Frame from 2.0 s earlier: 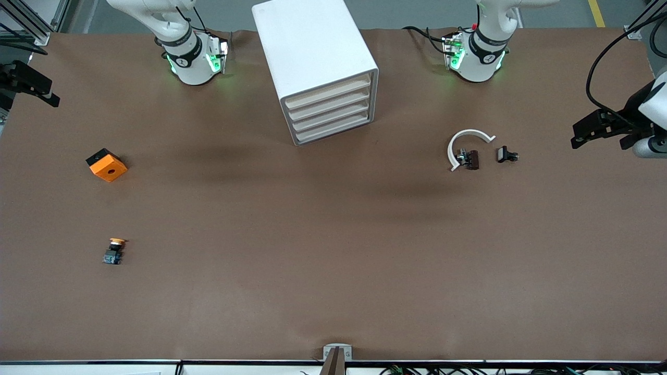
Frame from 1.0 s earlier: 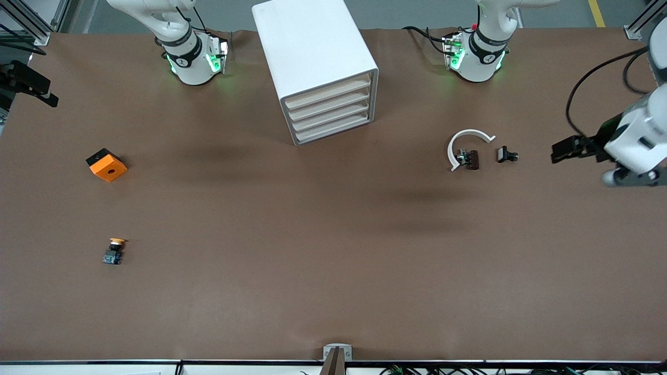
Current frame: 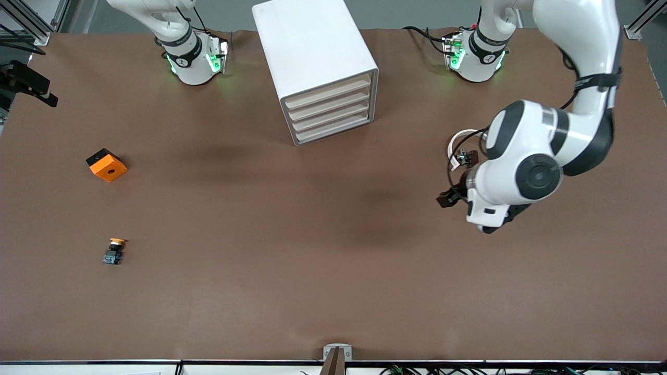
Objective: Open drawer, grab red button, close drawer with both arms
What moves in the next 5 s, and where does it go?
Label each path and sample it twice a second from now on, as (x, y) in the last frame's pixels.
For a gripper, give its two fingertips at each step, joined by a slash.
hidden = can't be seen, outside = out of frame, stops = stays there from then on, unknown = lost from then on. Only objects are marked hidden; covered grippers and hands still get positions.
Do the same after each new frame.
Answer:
white drawer: (318, 70) (318, 70) (318, 70) (318, 70) (318, 70) (318, 70) (318, 70) (322, 82) (332, 104) (336, 114) (339, 121)
red-capped push button: hidden hidden hidden hidden hidden hidden hidden (324, 98) (333, 113) (338, 122) (340, 129)
robot's left gripper: (443, 196)/(470, 176) (397, 193)/(412, 166) (366, 173)/(373, 145) (357, 145)/(362, 122) (357, 115)/(360, 102) (354, 99)/(357, 86) (353, 90)/(353, 87) (355, 94)/(356, 92) (368, 117)/(368, 115) (373, 126)/(374, 124) (376, 133)/(377, 130)
robot's right gripper: (11, 105)/(55, 103) (11, 105)/(55, 103) (11, 105)/(54, 103) (10, 105)/(54, 103) (10, 105)/(54, 103) (10, 105)/(54, 103) (10, 104)/(54, 103) (5, 103)/(49, 102) (13, 121)/(55, 121) (26, 146)/(65, 148) (36, 153)/(74, 160)

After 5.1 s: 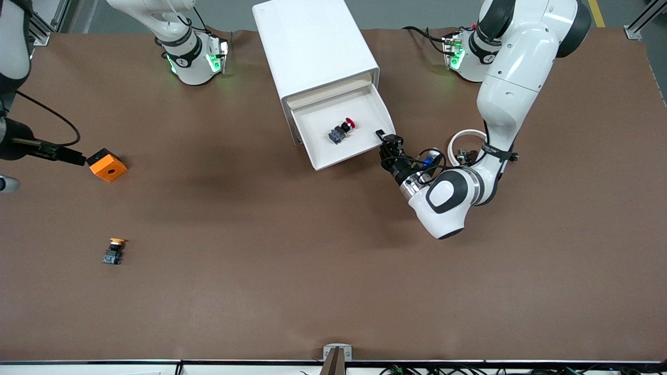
red-capped push button: (341, 130) (340, 135) (340, 135) (340, 135) (340, 135) (340, 135) (340, 135) (340, 136) (339, 137) (338, 137) (276, 171)
robot's left gripper: (377, 134)/(378, 130) (378, 146)/(383, 129) (379, 159)/(392, 136) (388, 184)/(407, 160) (391, 224)/(411, 204) (387, 248)/(408, 231) (390, 241)/(415, 226) (378, 226)/(405, 213) (383, 226)/(410, 213) (387, 221)/(413, 209) (382, 211)/(410, 200)
robot's right gripper: (47, 152)/(84, 161) (102, 135)/(132, 152) (197, 125)/(224, 148) (284, 133)/(307, 154) (308, 143)/(330, 163) (319, 135)/(340, 155) (322, 132)/(343, 150) (322, 132)/(344, 151) (330, 137)/(340, 146) (325, 142)/(335, 151) (249, 177)/(263, 183)

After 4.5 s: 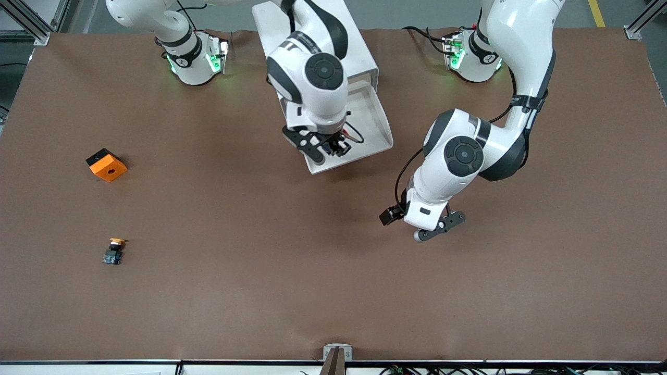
white drawer: (339, 127) (338, 127) (338, 126) (337, 126) (331, 115) (329, 108) (328, 102) (325, 94) (322, 84) (319, 74) (318, 71)
red-capped push button: (338, 138) (275, 172) (212, 206) (152, 239) (150, 245) (147, 248) (144, 251) stops
robot's left gripper: (387, 221)/(413, 209) (381, 210)/(410, 200) (360, 180)/(388, 174) (346, 164)/(375, 158) (336, 154)/(364, 147) (319, 138)/(346, 132) (314, 132)/(341, 125) (326, 151)/(354, 143) (319, 142)/(347, 136) (311, 128)/(338, 123) (310, 120)/(336, 115)
robot's right gripper: (325, 143)/(335, 151) (247, 178)/(261, 184) (168, 225)/(183, 226) (146, 250)/(159, 249) (142, 256)/(155, 256) (137, 256)/(150, 256) (132, 258)/(145, 259) (133, 263)/(145, 263) (126, 265)/(148, 265) (113, 260)/(143, 260) (80, 227)/(114, 227)

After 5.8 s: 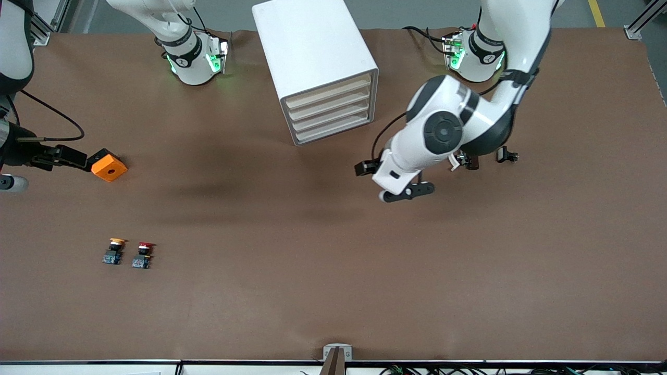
robot's left gripper: (362, 171)/(392, 166) (410, 166)/(442, 165) (457, 154)/(489, 157) (510, 140)/(544, 147) (557, 124)/(601, 129) (565, 124)/(609, 128) (562, 125)/(606, 130) (563, 126)/(607, 131) (571, 128)/(616, 129) stops
robot's right gripper: (53, 167)/(89, 168) (54, 159)/(89, 161) (46, 153)/(82, 156) (27, 151)/(66, 154) (16, 142)/(56, 145) (5, 130)/(45, 134) (7, 114)/(48, 117) (12, 108)/(53, 111) (4, 108)/(46, 110) stops

